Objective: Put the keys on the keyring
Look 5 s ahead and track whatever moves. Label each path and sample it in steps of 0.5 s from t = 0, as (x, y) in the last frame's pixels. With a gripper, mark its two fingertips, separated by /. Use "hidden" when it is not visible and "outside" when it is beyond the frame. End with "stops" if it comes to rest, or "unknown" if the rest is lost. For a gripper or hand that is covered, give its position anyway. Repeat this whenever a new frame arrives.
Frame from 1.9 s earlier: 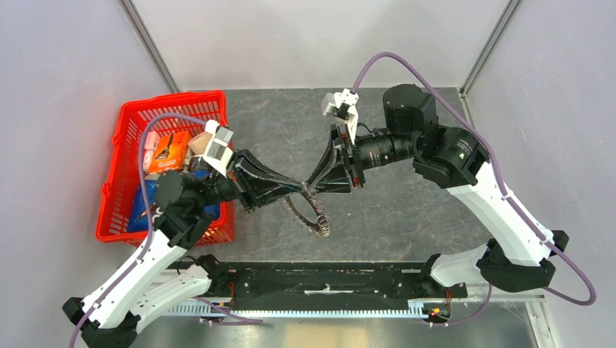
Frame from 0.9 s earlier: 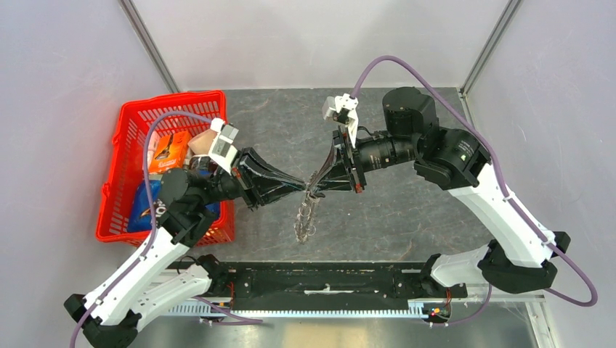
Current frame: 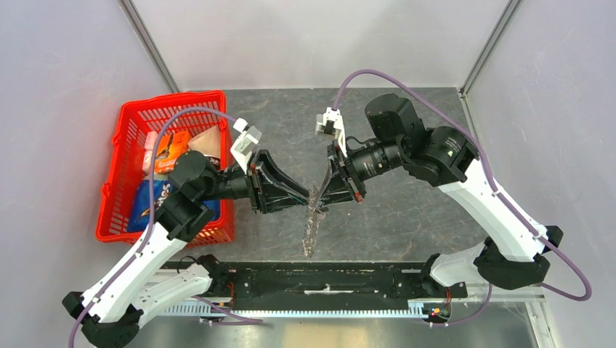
large metal keyring with small rings: (312, 220) (307, 221) (307, 223) (312, 223) (307, 223) (304, 219) (300, 213) (299, 209) (298, 209) (296, 208) (293, 206)
black-headed key: (322, 209) (317, 208) (316, 209) (316, 208) (314, 209) (314, 207) (309, 200) (307, 198) (306, 196) stops
robot's left gripper: (309, 193)/(308, 200) (309, 195)/(308, 200) (309, 198)/(309, 199) (309, 199)/(309, 199) (306, 199)/(306, 199) (305, 195)/(305, 195) (298, 184)/(298, 184) (295, 184)/(295, 184) (294, 181)/(294, 181) stops
robot's right gripper: (315, 204)/(315, 204) (310, 204)/(310, 204) (309, 204)/(309, 204) (309, 205)/(309, 205) (308, 204)/(308, 204) (314, 207)/(313, 194) (317, 202)/(317, 190) (311, 195)/(310, 184) (305, 188)/(305, 186) (301, 188)/(301, 188) (301, 192)/(300, 190)

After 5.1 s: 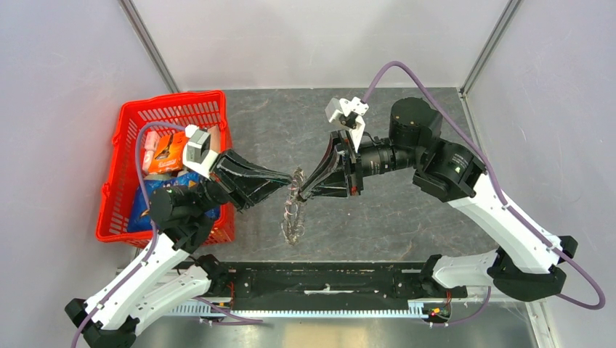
large metal keyring with small rings: (293, 206) (291, 205) (292, 206) (292, 207) (297, 212) (308, 230) (309, 241) (304, 239) stops
black-headed key: (301, 197) (300, 196) (300, 196) (302, 196) (312, 201) (322, 219) (320, 230) (313, 231) stops
robot's left gripper: (290, 177)/(290, 177) (289, 178)/(289, 178) (289, 178)/(289, 178) (289, 177)/(289, 177) (292, 179)/(290, 187) (290, 192)/(288, 208) (306, 201)/(305, 212) (304, 211)/(303, 219) stops
robot's right gripper: (302, 193)/(302, 189) (303, 189)/(302, 184) (296, 188)/(295, 183) (294, 188)/(294, 188) (298, 189)/(298, 189) (315, 215)/(315, 215) (314, 226)/(314, 226) (306, 224)/(306, 224) stops

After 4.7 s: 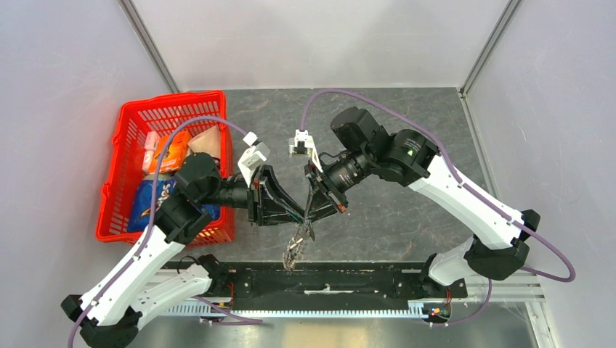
large metal keyring with small rings: (299, 237) (301, 237) (301, 237) (301, 238) (298, 237) (294, 231) (295, 224) (295, 220) (292, 220) (291, 217) (288, 214)
black-headed key: (311, 233) (314, 231) (314, 231) (314, 231) (311, 228) (307, 222) (308, 214) (307, 212) (305, 213) (304, 213) (300, 212)
robot's left gripper: (305, 213)/(304, 218) (304, 216)/(304, 217) (304, 216)/(304, 217) (305, 216)/(305, 216) (300, 217)/(300, 217) (294, 208)/(294, 208) (295, 196)/(295, 196) (296, 194)/(296, 194) (293, 194)/(293, 194) stops
robot's right gripper: (304, 223)/(304, 223) (306, 223)/(306, 223) (307, 222)/(307, 222) (307, 222)/(307, 222) (304, 222)/(303, 213) (316, 215)/(314, 201) (304, 209)/(303, 201) (312, 207)/(310, 196) (303, 202)/(302, 194) (300, 202)/(299, 196) (298, 198)/(298, 198)

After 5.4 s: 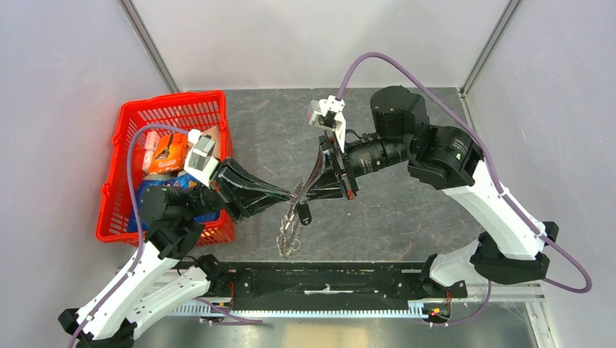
large metal keyring with small rings: (292, 220) (291, 224) (290, 225) (290, 226) (290, 228) stops
black-headed key: (303, 211) (303, 212) (303, 213) (303, 212) (301, 216) (298, 224) (300, 222) (301, 219) (301, 219) (300, 221) (301, 224)
robot's left gripper: (292, 193)/(292, 193) (291, 198)/(291, 198) (290, 202)/(290, 202) (289, 203)/(289, 203) (286, 204)/(286, 204) (286, 212)/(286, 212) (287, 211)/(287, 211) (289, 209)/(289, 209) stops
robot's right gripper: (299, 198)/(299, 198) (298, 200)/(298, 200) (298, 200)/(298, 200) (297, 200)/(297, 200) (293, 194)/(293, 194) (295, 185)/(295, 185) (299, 204)/(299, 199) (311, 223)/(310, 214) (303, 217)/(301, 206) (301, 219)/(298, 210) (295, 218)/(293, 213)

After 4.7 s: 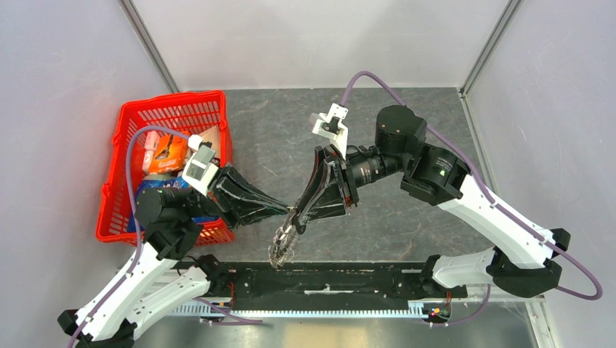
large metal keyring with small rings: (286, 233) (286, 231) (285, 230) (288, 230) (294, 231) (299, 234) (298, 232) (297, 228) (297, 224) (293, 211) (294, 188)
black-headed key: (299, 223) (304, 226) (307, 221) (311, 218) (318, 220) (325, 222) (327, 223) (322, 218) (317, 214) (307, 200) (301, 184)
robot's left gripper: (289, 207)/(289, 207) (289, 207)/(289, 207) (287, 208)/(287, 208) (288, 209)/(288, 209) (289, 214)/(289, 214) (278, 231)/(278, 231) (280, 231)/(280, 231) (287, 222)/(282, 233) (288, 220)/(283, 229) (296, 213)/(293, 219) (304, 208)/(303, 211)
robot's right gripper: (299, 219)/(295, 211) (293, 217)/(293, 216) (293, 210)/(293, 210) (299, 208)/(299, 208) (305, 215)/(305, 215) (326, 219)/(326, 219) (314, 217)/(314, 217) (310, 219)/(310, 219) (305, 208)/(305, 208) (296, 191)/(296, 191) (291, 173)/(291, 173)

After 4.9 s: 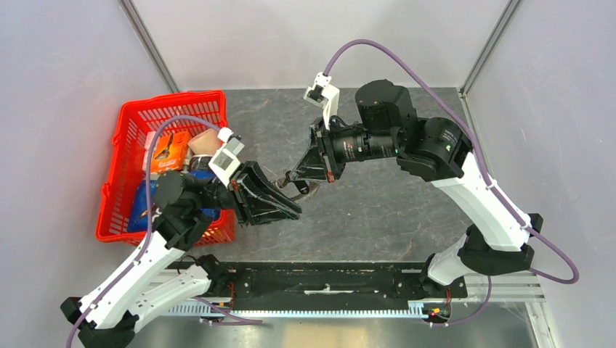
large metal keyring with small rings: (293, 188) (303, 186) (314, 189) (315, 193) (320, 194) (315, 205) (315, 204) (320, 201) (320, 202) (317, 205) (316, 208)
black-headed key: (300, 185) (307, 184) (318, 189) (325, 190) (331, 188) (330, 196) (327, 197) (328, 196) (332, 196) (332, 201) (331, 205)
robot's left gripper: (302, 209)/(301, 212) (306, 210)/(306, 211) (307, 207)/(307, 207) (306, 205)/(306, 206) (275, 217)/(272, 233) (290, 198)/(289, 221) (299, 193)/(299, 210) (302, 200)/(302, 200) (299, 204)/(299, 204) (296, 207)/(296, 207) (294, 210)/(294, 210)
robot's right gripper: (291, 175)/(291, 175) (299, 171)/(299, 171) (312, 177)/(312, 177) (316, 178)/(316, 178) (321, 176)/(321, 176) (319, 185)/(319, 185) (318, 185)/(318, 185) (317, 185)/(317, 185) (322, 185)/(322, 185) (322, 189)/(322, 189) (320, 194)/(320, 194)

